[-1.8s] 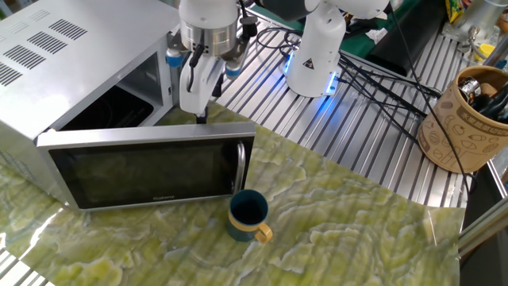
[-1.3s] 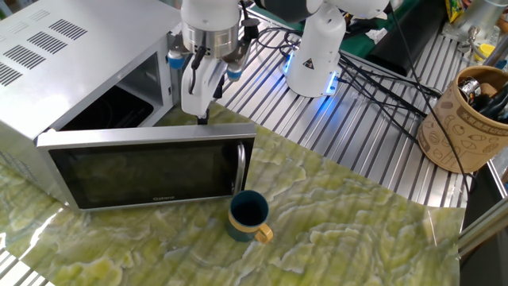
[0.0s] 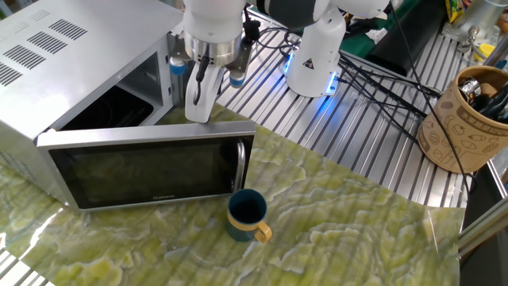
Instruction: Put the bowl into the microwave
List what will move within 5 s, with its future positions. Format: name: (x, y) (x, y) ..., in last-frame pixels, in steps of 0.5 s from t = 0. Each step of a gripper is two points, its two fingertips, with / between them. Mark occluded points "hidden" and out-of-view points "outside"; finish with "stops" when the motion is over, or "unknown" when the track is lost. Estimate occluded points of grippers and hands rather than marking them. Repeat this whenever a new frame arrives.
gripper: (215, 96)/(204, 127) (214, 96)/(206, 127) (214, 96)/(206, 127) (214, 96)/(206, 127) (214, 96)/(206, 127) (211, 111)/(211, 111) (213, 107)/(213, 107) (220, 102)/(220, 102) (220, 102)/(220, 102) (222, 103)/(222, 103) (233, 106)/(233, 106)

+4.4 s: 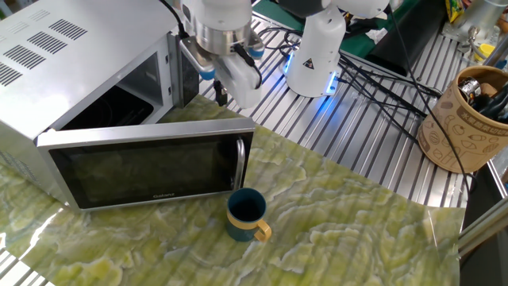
gripper: (221, 103)/(221, 103) (232, 106)/(232, 106) (250, 106)/(250, 106) (270, 106)/(270, 106) (291, 122)/(291, 122) (292, 130)/(292, 130) (288, 153)/(288, 153) (287, 154)/(287, 154) (286, 154)/(286, 154) (293, 169)/(293, 169) (298, 190)/(298, 190)

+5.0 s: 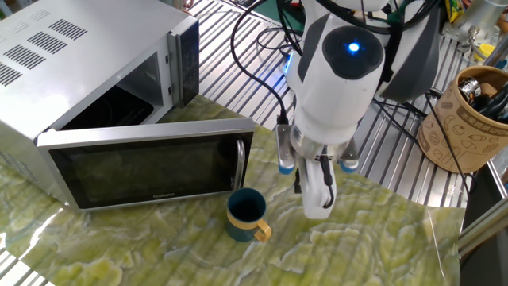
gripper: (298, 190)/(298, 190) (296, 200)/(296, 200) (296, 200)/(296, 200) (288, 213)/(288, 213) (286, 215)/(286, 215) (278, 225)/(278, 225) (276, 227)/(276, 227) (269, 228)/(269, 228) stops

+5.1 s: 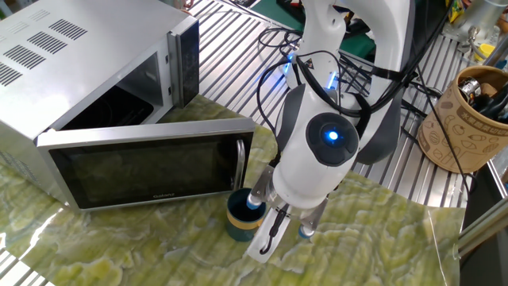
gripper: (269, 228)/(268, 229) (274, 213)/(255, 245) stops

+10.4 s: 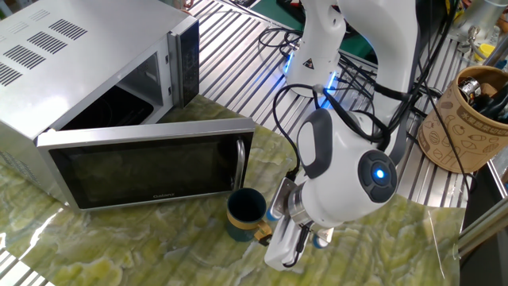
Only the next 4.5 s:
teal mug with yellow handle: (247, 215) (245, 215) (245, 214) (245, 214) (248, 215) (255, 214) (272, 209) (283, 199) (287, 186) (291, 173)
gripper: (274, 213)/(260, 247) (274, 213)/(260, 247) (274, 213)/(260, 247) (269, 228)/(267, 232) (269, 229)/(268, 232) (282, 227)/(280, 231) (300, 221)/(299, 225) (317, 207)/(316, 210) (325, 189)/(324, 192) (326, 181)/(325, 184)

